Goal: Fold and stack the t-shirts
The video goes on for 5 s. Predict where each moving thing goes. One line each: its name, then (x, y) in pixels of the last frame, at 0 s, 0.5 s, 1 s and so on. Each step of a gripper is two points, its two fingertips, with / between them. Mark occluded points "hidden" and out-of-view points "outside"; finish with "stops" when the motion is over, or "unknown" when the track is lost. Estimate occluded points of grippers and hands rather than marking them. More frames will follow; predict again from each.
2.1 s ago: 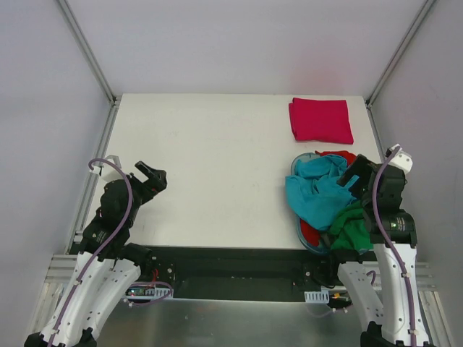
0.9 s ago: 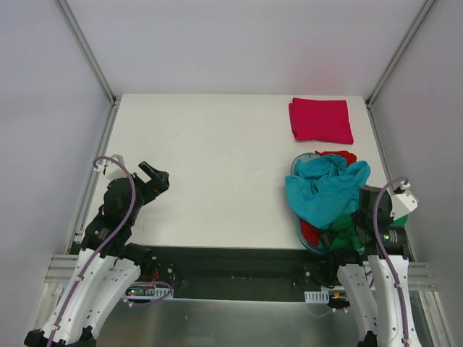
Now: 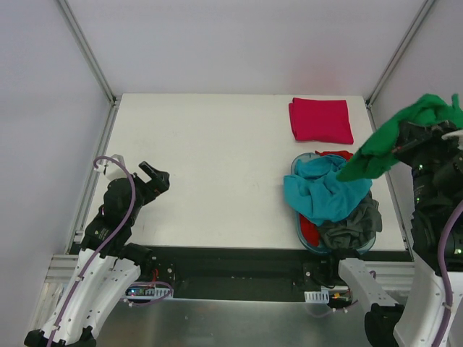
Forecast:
green t-shirt: (402, 134) (277, 118) (218, 190) (217, 191) (218, 192) (217, 192) (208, 141) (218, 136) (229, 150) (227, 140) (220, 99)
robot's left gripper: (145, 185)/(167, 173) (150, 187)/(171, 175) (160, 200)/(181, 188) (166, 216)/(184, 205) (183, 205)/(183, 204) (181, 194)/(181, 194) (162, 147)/(162, 146) (95, 113)/(96, 112) (89, 113)/(90, 113) (82, 111)/(82, 110) (108, 33)/(108, 32)
robot's right gripper: (405, 122)/(405, 122) (260, 105)/(260, 105) (240, 166)/(260, 154) (245, 158)/(266, 146) (222, 155)/(241, 144) (224, 148)/(227, 146) (247, 101)/(247, 101) (348, 59)/(348, 59) (338, 80)/(338, 80) (332, 90)/(332, 90) (307, 43)/(307, 43)

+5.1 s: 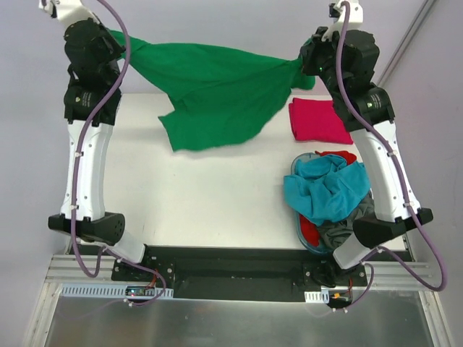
green t-shirt: (218, 90) (209, 151) (211, 160) (212, 160) (212, 160) (212, 160) (211, 161) (201, 168) (195, 172) stops
robot's left gripper: (101, 32)/(101, 32) (121, 138)/(121, 138) (143, 139)/(146, 137) (139, 173)/(158, 159) (156, 217)/(172, 203) (165, 203)/(176, 193) (170, 194)/(170, 194) (138, 201)/(138, 200) stops
robot's right gripper: (304, 48)/(304, 48) (286, 146)/(286, 146) (259, 172)/(259, 172) (255, 173)/(259, 174) (262, 186)/(285, 189) (268, 183)/(291, 185) (269, 182)/(293, 183) (252, 189)/(276, 184) (213, 185)/(234, 180) (237, 192)/(237, 192) (242, 214)/(244, 214)

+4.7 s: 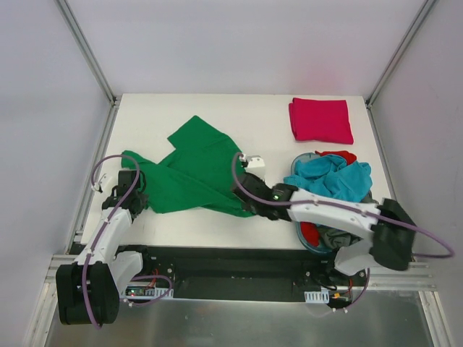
green t-shirt: (195, 173) (198, 178) (198, 179) (198, 179) (198, 179) (198, 179) (198, 179) (200, 173) (216, 164) (219, 150) (204, 86)
robot's left gripper: (139, 203)/(139, 202) (139, 201)/(139, 201) (138, 201)/(139, 201) (138, 201)/(139, 201) (138, 202)/(139, 201) (139, 202)/(139, 202) (138, 202)/(138, 202) (125, 180)/(125, 180) (52, 137)/(52, 136) (71, 74)/(72, 73) (76, 16)/(76, 15)
robot's right gripper: (245, 199)/(245, 199) (233, 240)/(239, 235) (230, 206)/(253, 195) (242, 216)/(263, 211) (265, 232)/(284, 229) (250, 211)/(269, 208) (262, 208)/(262, 208) (268, 183)/(268, 183) (326, 119)/(326, 119) (331, 48)/(331, 48) (317, 19)/(317, 19)

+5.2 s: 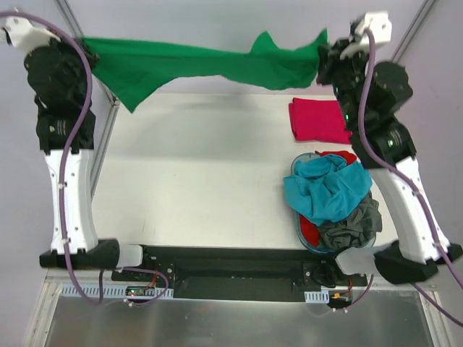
green t-shirt: (199, 65) (218, 132) (226, 142) (225, 143) (224, 144) (217, 149) (211, 157) stops
robot's left gripper: (78, 39)/(78, 39) (123, 198)/(137, 183) (124, 180)/(141, 160) (153, 169)/(171, 154) (149, 172)/(166, 157) (142, 186)/(161, 172) (137, 200)/(156, 184) (128, 209)/(146, 191) (127, 217)/(138, 200) (133, 208)/(137, 202) (135, 203)/(135, 203)
robot's right gripper: (322, 45)/(322, 45) (269, 193)/(275, 191) (255, 195)/(277, 187) (237, 194)/(257, 187) (234, 238)/(250, 224) (244, 211)/(264, 199) (248, 226)/(267, 216) (256, 241)/(273, 227) (255, 232)/(271, 217) (254, 233)/(270, 217) (254, 236)/(268, 219)

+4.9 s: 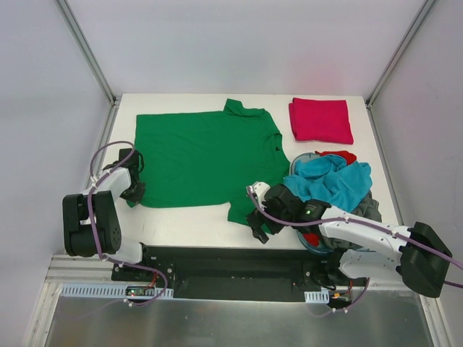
green t-shirt: (210, 160) (209, 161) (210, 168) (208, 185) (208, 183) (207, 176) (206, 170) stops
robot's left gripper: (136, 202)/(136, 202) (133, 202)/(133, 201) (130, 204)/(130, 203) (122, 214)/(122, 214) (128, 200)/(128, 200) (129, 184)/(130, 183) (132, 176)/(132, 175) (126, 181)/(137, 161) (142, 188)/(157, 169) (142, 189)/(158, 171) (139, 191)/(155, 173)
robot's right gripper: (254, 235)/(269, 218) (247, 230)/(255, 218) (251, 236)/(251, 235) (248, 257)/(248, 257) (255, 217)/(255, 217) (256, 184)/(256, 184) (256, 171)/(256, 171) (248, 159)/(261, 149) (245, 188)/(266, 183) (237, 178)/(257, 176) (245, 143)/(266, 144)

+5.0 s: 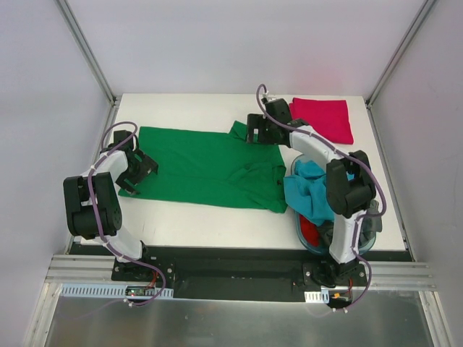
green t-shirt: (206, 168) (206, 168) (206, 168) (208, 168) (211, 168) (215, 168) (215, 168) (216, 171) (215, 189) stops
teal t-shirt: (326, 188) (326, 188) (326, 188) (327, 188) (330, 188) (336, 189) stops
robot's left gripper: (139, 191)/(155, 173) (139, 191)/(155, 173) (137, 192)/(154, 175) (136, 194)/(152, 176) (131, 198)/(148, 180) (127, 198)/(144, 181) (132, 176)/(149, 157) (146, 189)/(163, 173) (137, 205)/(156, 188) (127, 164)/(146, 147) (133, 145)/(146, 136)
robot's right gripper: (246, 141)/(266, 141) (221, 182)/(240, 176) (220, 157)/(239, 151) (245, 200)/(266, 196) (257, 198)/(279, 195) (262, 189)/(284, 182) (252, 190)/(273, 181) (250, 198)/(271, 191) (251, 219)/(273, 211) (259, 180)/(283, 177) (269, 184)/(293, 180)

